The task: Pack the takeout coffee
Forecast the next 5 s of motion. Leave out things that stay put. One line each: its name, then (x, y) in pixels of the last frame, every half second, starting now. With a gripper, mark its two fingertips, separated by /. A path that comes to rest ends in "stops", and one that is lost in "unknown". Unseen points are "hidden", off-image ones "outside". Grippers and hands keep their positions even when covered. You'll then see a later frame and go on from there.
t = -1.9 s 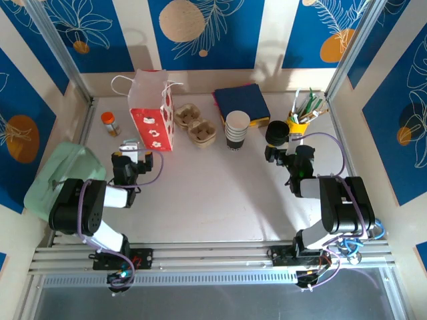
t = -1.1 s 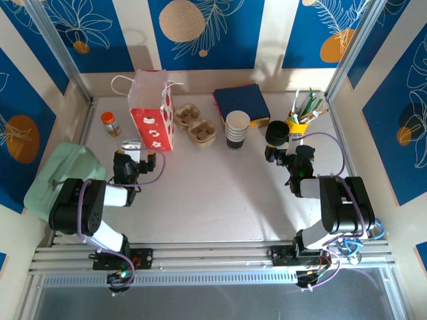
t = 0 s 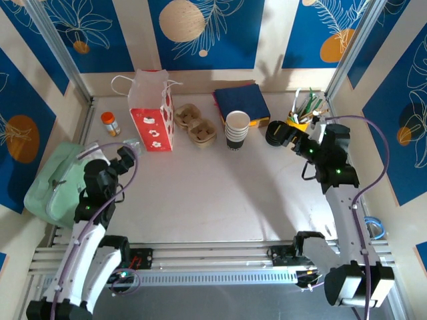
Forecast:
green paper cup: (237, 126) (237, 126) (237, 126) (237, 126) (237, 126) (237, 126) (237, 126) (236, 125) (237, 116) (238, 116) (228, 156)
robot's left gripper: (100, 157)/(123, 146) (124, 166)/(143, 157) (129, 159)/(147, 151) (129, 160)/(146, 152) (129, 161)/(147, 153) (129, 163)/(147, 155) (129, 165)/(147, 157) (129, 166)/(146, 158) (127, 163)/(145, 155) (126, 160)/(145, 153) (130, 157)/(147, 150)
robot's right gripper: (279, 130)/(297, 139) (241, 125)/(262, 131) (242, 119)/(257, 123) (245, 122)/(254, 124) (247, 122)/(252, 124) (247, 123)/(251, 124) (247, 123)/(252, 124) (249, 123)/(249, 123) (250, 110)/(250, 110) (254, 113)/(254, 113) (243, 153)/(243, 153)

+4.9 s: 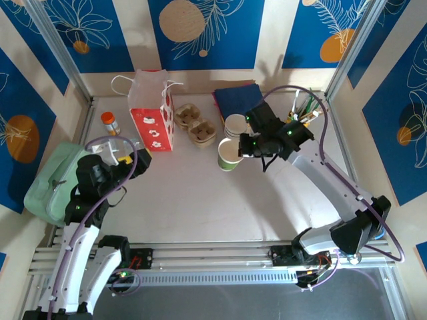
green paper cup: (230, 155) (222, 164) (216, 171) stops
robot's right gripper: (245, 148)/(245, 148) (235, 161)/(235, 161) (229, 165)/(230, 165) (226, 166)/(231, 165) (231, 155)/(242, 155) (265, 139)/(277, 141) (273, 136)/(285, 139) (280, 131)/(292, 135) (281, 130)/(291, 133) (282, 133)/(290, 136) (284, 134)/(287, 135)

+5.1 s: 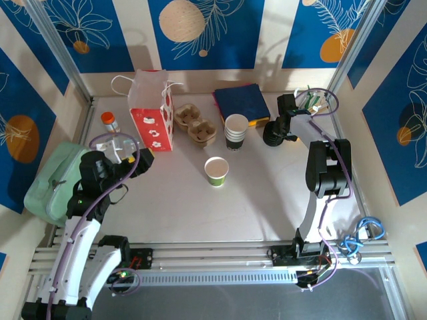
black cup lid: (274, 130) (274, 127) (272, 125) (253, 134) (235, 144) (227, 151) (223, 156) (222, 156) (219, 155) (212, 154) (205, 153)
robot's left gripper: (133, 158)/(150, 151) (133, 158)/(150, 151) (132, 158)/(150, 151) (136, 154)/(152, 148) (185, 150)/(195, 148) (204, 156)/(213, 152) (213, 159)/(220, 154) (215, 158)/(218, 156) (213, 160)/(215, 158) (201, 153)/(203, 151) (196, 154)/(198, 151)
robot's right gripper: (284, 134)/(287, 135) (283, 131)/(285, 132) (281, 130)/(283, 131) (272, 131)/(275, 132) (247, 145)/(250, 145) (239, 152)/(242, 152) (233, 156)/(236, 156) (232, 156)/(236, 156) (232, 154)/(247, 151) (237, 159)/(255, 148) (219, 174)/(228, 155)

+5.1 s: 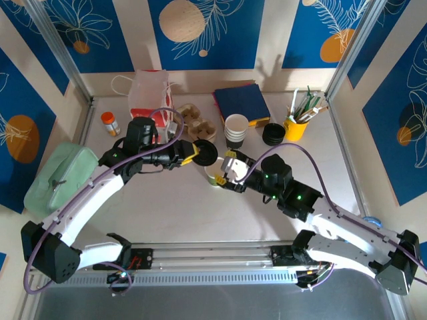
black cup lid: (204, 153) (204, 152) (204, 152) (205, 151) (207, 148) (216, 140) (220, 149) (220, 160) (219, 164) stops
robot's left gripper: (195, 155)/(197, 152) (195, 155)/(197, 153) (195, 155)/(197, 153) (195, 155)/(198, 150) (178, 155)/(188, 146) (167, 153)/(181, 148) (169, 156)/(182, 154) stops
robot's right gripper: (217, 173)/(224, 156) (210, 168)/(213, 157) (209, 164)/(211, 158) (210, 161)/(210, 161) (214, 158)/(214, 158) (226, 145)/(226, 145) (229, 146)/(229, 146) (229, 156)/(229, 156) (229, 161)/(229, 161) (228, 161)/(228, 162) (228, 162)/(230, 165)

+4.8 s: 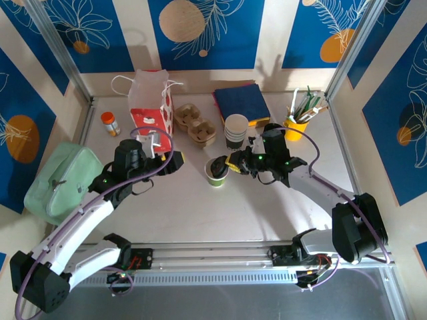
robot's left gripper: (170, 158)/(182, 156) (169, 158)/(182, 156) (170, 159)/(183, 156) (179, 165)/(192, 162) (196, 166)/(210, 163) (200, 168)/(213, 165) (200, 167)/(213, 164) (200, 170)/(212, 167) stops

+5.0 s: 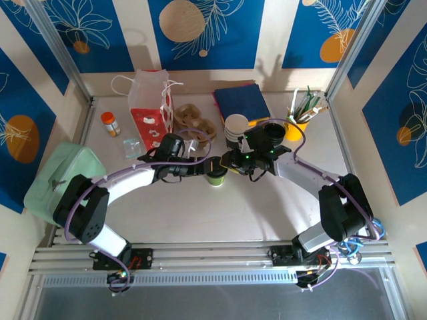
green paper cup: (216, 172) (216, 172) (216, 172) (216, 172) (216, 172) (216, 172) (216, 172) (216, 172) (216, 172) (216, 172) (229, 165)
black cup lid: (216, 167) (216, 167) (216, 167) (216, 167) (216, 167) (216, 167) (216, 167) (216, 167) (216, 167) (216, 167) (230, 160)
robot's left gripper: (200, 171)/(211, 169) (199, 170)/(211, 168) (196, 168)/(209, 166) (168, 152)/(186, 152) (151, 157)/(172, 155) (150, 158)/(171, 156) stops
robot's right gripper: (223, 165)/(230, 168) (223, 164)/(232, 168) (223, 155)/(237, 159) (221, 161)/(243, 162) (208, 167)/(233, 161) (205, 168)/(229, 162) (206, 168)/(228, 163) (208, 168)/(228, 164) (209, 168)/(228, 164) (209, 168)/(227, 164) (221, 161)/(238, 158)

